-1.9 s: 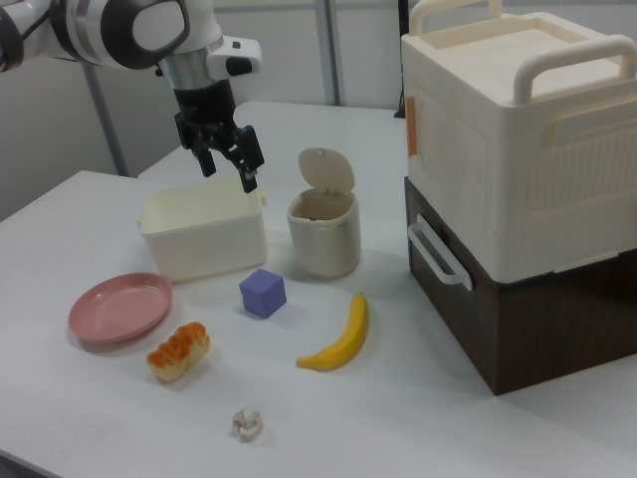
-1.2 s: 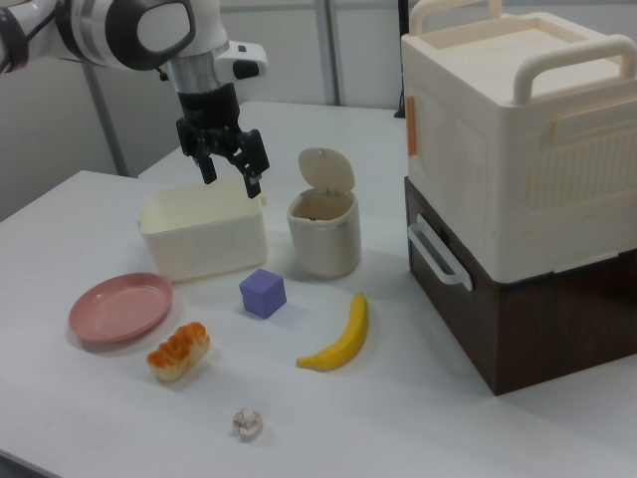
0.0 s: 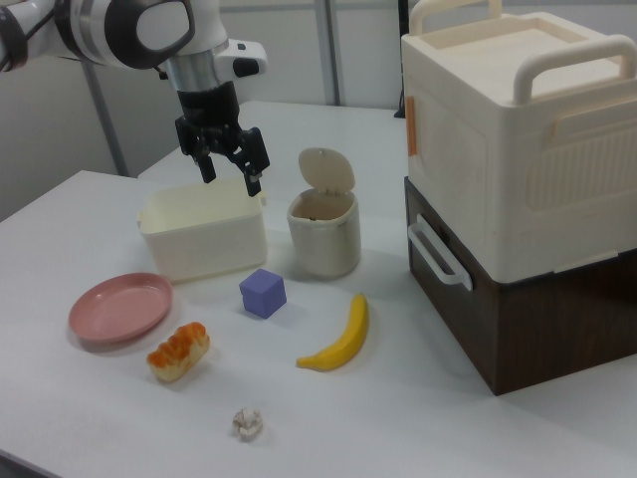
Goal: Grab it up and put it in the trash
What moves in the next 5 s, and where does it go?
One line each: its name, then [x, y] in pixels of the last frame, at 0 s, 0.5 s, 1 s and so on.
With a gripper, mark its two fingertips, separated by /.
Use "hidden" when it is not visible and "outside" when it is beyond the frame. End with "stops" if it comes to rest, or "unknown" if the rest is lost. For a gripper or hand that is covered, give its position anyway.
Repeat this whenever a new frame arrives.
crumpled white paper ball: [248, 422] [248, 422] [248, 422] [248, 422] [248, 422] [248, 422] [248, 422] [246, 421] [242, 420] [239, 418] [239, 388]
gripper: [255, 193]/[214, 181] [254, 195]/[213, 184] [252, 206]/[211, 194] [246, 208]/[205, 195] [246, 225]/[206, 207] [234, 298]/[197, 273] [240, 349]/[202, 324] [247, 384]/[208, 359] [258, 404]/[219, 379] [260, 418]/[224, 397] [248, 413]/[240, 408]

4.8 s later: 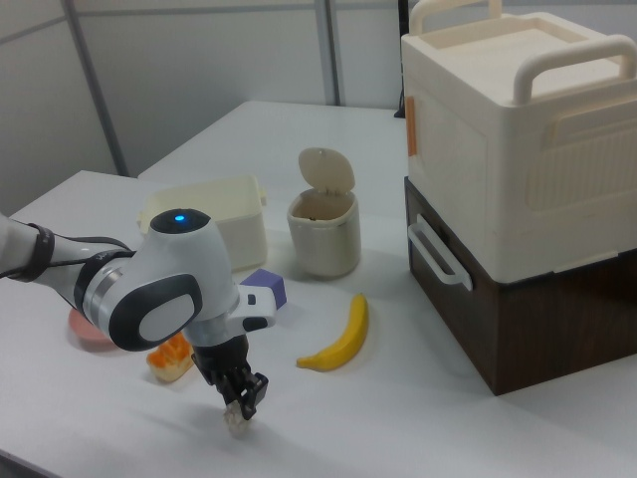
crumpled white paper ball: [236, 416] [244, 332] [252, 248] [267, 211] [286, 196] [304, 191] [320, 193] hidden hidden hidden hidden
gripper: [253, 415]/[234, 405] [256, 399]/[247, 394] [262, 258]/[255, 251] [270, 209]/[266, 202] [292, 192]/[290, 186] [310, 192]/[310, 186] [324, 195]/[324, 188] [322, 201]/[321, 181] [317, 201]/[307, 179] [307, 207]/[284, 194] [277, 211]/[244, 208]

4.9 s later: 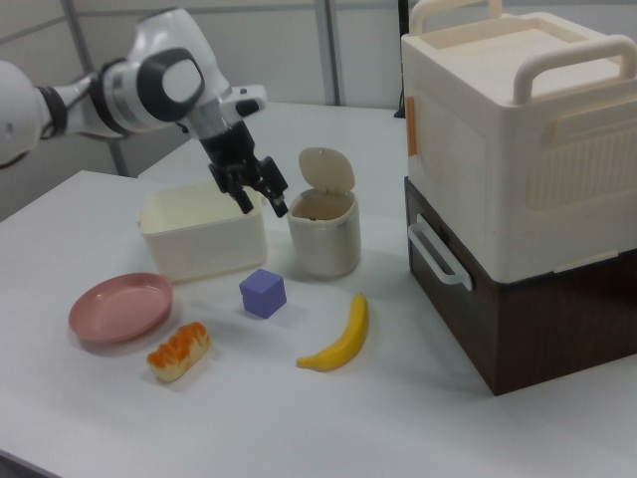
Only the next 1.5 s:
gripper: [283, 214]/[251, 211] [262, 192]/[225, 182] [253, 190]/[215, 176] [241, 206]/[204, 190]

